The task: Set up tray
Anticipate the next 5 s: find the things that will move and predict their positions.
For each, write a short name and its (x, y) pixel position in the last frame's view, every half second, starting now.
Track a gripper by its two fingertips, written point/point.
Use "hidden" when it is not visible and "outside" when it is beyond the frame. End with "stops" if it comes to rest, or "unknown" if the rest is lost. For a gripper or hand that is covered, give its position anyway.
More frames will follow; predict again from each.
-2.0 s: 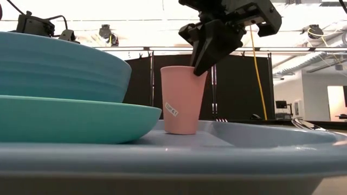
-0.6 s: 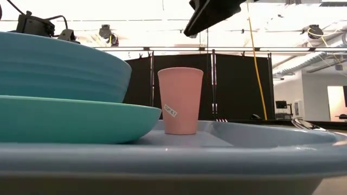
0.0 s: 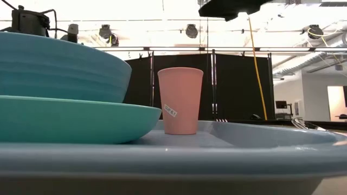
left gripper: (90, 63)/(86, 63) (109, 54)/(106, 54) (128, 54)/(125, 54) (141, 81)/(136, 80) (146, 91)/(141, 90) (151, 105)/(151, 102) (156, 118)/(160, 115) (158, 121)/(164, 118) (158, 121)/(164, 118) (160, 126)/(166, 123) (161, 131)/(168, 128)
right gripper: (199, 12)/(201, 15) (201, 17)/(202, 20) (203, 22)/(204, 25) (203, 27)/(204, 30) (202, 33)/(204, 36) (202, 36)/(204, 39) (202, 38)/(204, 42) (201, 41)/(203, 44) stops

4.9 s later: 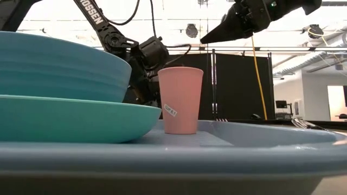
yellow cloth napkin: hidden hidden hidden hidden hidden (158, 121) (155, 116) (151, 110) (149, 106) stops
left gripper: (160, 130)/(167, 127) (165, 133)/(172, 130) (168, 134)/(173, 132) (169, 134)/(171, 133) (168, 133)/(170, 132) (166, 118)/(168, 118) (164, 106)/(166, 105) (162, 94)/(163, 93) (157, 84)/(159, 83) (157, 82)/(158, 81) (157, 81)/(159, 80)
right gripper: (200, 40)/(202, 43) (201, 43)/(202, 45) (201, 44)/(203, 47) (201, 44)/(203, 47) (201, 44)/(203, 47) (201, 43)/(202, 46) (200, 43)/(202, 45) (200, 42)/(202, 45) (200, 41)/(202, 44) (199, 57)/(201, 59) (191, 73)/(192, 74)

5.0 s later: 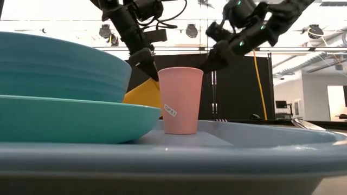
yellow cloth napkin: (147, 104) (147, 104) (148, 103) (149, 102) (149, 101) (150, 101) (150, 99) (150, 98) (149, 89) (149, 80) (141, 70)
left gripper: (157, 81)/(159, 80) (158, 80)/(160, 79) (160, 78)/(163, 76) (164, 75)/(168, 72) (165, 75)/(170, 71) (165, 74)/(170, 70) (167, 71)/(171, 68) (166, 70)/(170, 68) (160, 58)/(163, 55) (153, 45)/(156, 43) (142, 36)/(145, 34)
right gripper: (191, 73)/(192, 74) (188, 80)/(188, 78) (186, 82)/(185, 79) (184, 83)/(182, 79) (180, 86)/(178, 82) (176, 88)/(175, 84) (176, 87)/(175, 83) (177, 87)/(176, 86) (174, 65)/(174, 63) (171, 43)/(172, 41) (160, 30)/(161, 28)

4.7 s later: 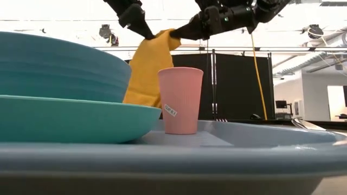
yellow cloth napkin: (149, 76) (136, 67) (120, 58) (104, 47) (92, 37) (79, 31) (65, 26) (50, 22) (35, 19) (25, 16) (10, 15)
left gripper: (150, 40)/(153, 37) (136, 33)/(140, 31) (118, 28)/(122, 25) (98, 18)/(103, 14) outside outside outside outside outside outside outside
right gripper: (170, 34)/(171, 33) (153, 27)/(155, 25) (136, 21)/(137, 19) (121, 11)/(122, 9) (114, 2)/(115, 1) (111, 0)/(113, 0) (110, 0)/(111, 0) stops

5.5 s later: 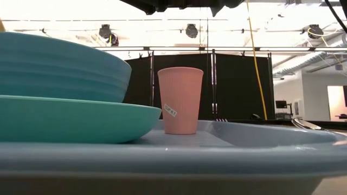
right gripper: (107, 0)/(110, 0) (108, 0)/(110, 0) (108, 0)/(111, 0) (110, 0)/(112, 0) (111, 0)/(114, 0) (112, 1)/(119, 0) (118, 4)/(127, 0) (125, 7)/(135, 0) (125, 15)/(133, 3) (106, 33)/(105, 19) (81, 53)/(74, 41)

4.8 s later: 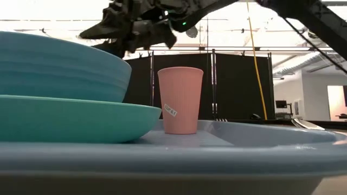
right gripper: (87, 47)/(79, 36) (73, 61)/(66, 49) (67, 62)/(60, 53) (62, 64)/(56, 55) (59, 72)/(53, 63) (57, 73)/(50, 64) (58, 76)/(51, 68) (58, 79)/(52, 72) (58, 82)/(54, 76) stops

